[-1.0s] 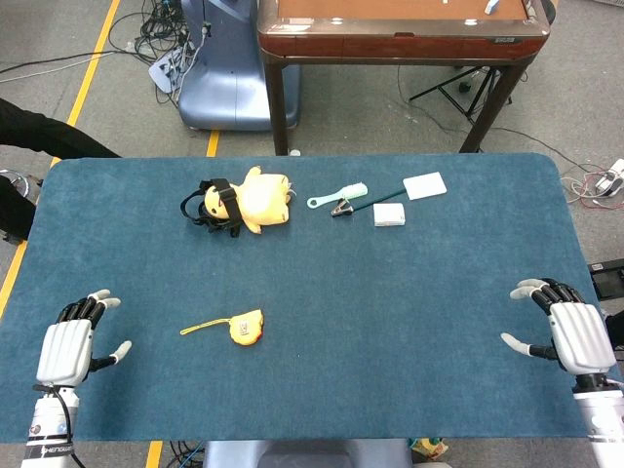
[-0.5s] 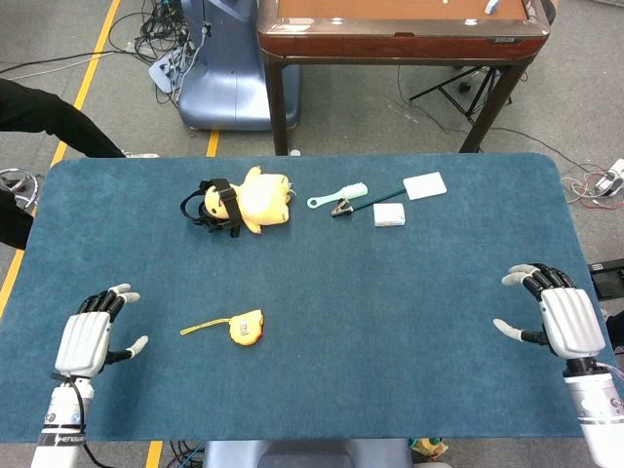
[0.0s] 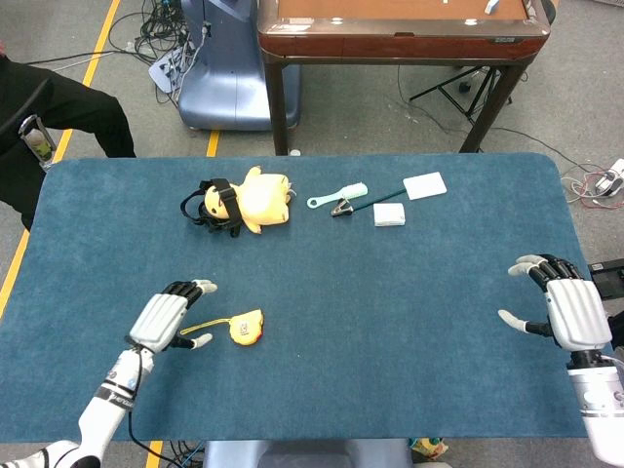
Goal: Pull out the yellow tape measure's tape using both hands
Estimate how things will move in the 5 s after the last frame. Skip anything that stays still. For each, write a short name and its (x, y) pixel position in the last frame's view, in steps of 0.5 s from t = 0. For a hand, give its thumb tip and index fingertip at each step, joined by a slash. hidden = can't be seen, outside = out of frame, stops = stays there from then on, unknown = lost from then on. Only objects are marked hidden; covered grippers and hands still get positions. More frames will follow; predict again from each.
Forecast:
yellow tape measure: (246, 328) (246, 328) (246, 328) (247, 318) (247, 318) (248, 316) (248, 309) (259, 290) (276, 281) (281, 282) (285, 284)
left robot hand: (211, 336)/(215, 288) (239, 346)/(249, 288) (247, 351)/(255, 293) (242, 336)/(245, 283) (237, 335)/(243, 298) (243, 335)/(245, 300) (244, 328)/(245, 293) (254, 311)/(255, 274) (271, 304)/(272, 262) (277, 306)/(279, 264) (280, 308)/(282, 265)
right robot hand: (499, 312)/(509, 272) (505, 314)/(516, 275) (509, 317)/(521, 278) (512, 319)/(524, 280) (514, 320)/(526, 281) (512, 318)/(524, 279) (484, 314)/(491, 274) (420, 308)/(417, 266) (353, 304)/(346, 264) (325, 297)/(318, 258) (313, 297)/(304, 259)

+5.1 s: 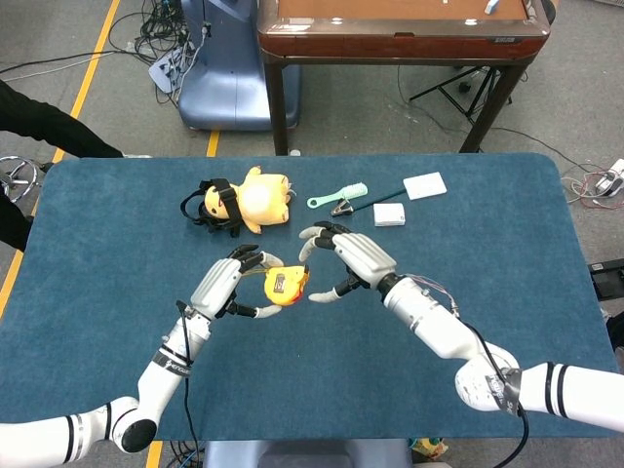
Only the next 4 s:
yellow tape measure: (286, 285) (284, 285) (281, 284) (276, 281) (270, 280) (253, 283) (231, 288) (223, 292) (223, 294)
left robot hand: (281, 308)/(283, 265) (279, 307)/(281, 265) (276, 306)/(278, 264) (272, 303)/(273, 262) (266, 302)/(266, 262) (249, 305)/(248, 265) (228, 310)/(227, 272) (219, 314)/(219, 277) (219, 317)/(219, 279)
right robot hand: (310, 297)/(301, 259) (306, 301)/(298, 263) (307, 294)/(301, 267) (313, 282)/(314, 274) (320, 270)/(320, 265) (345, 260)/(345, 255) (392, 248)/(391, 243) (423, 250)/(422, 245) (430, 258)/(429, 254)

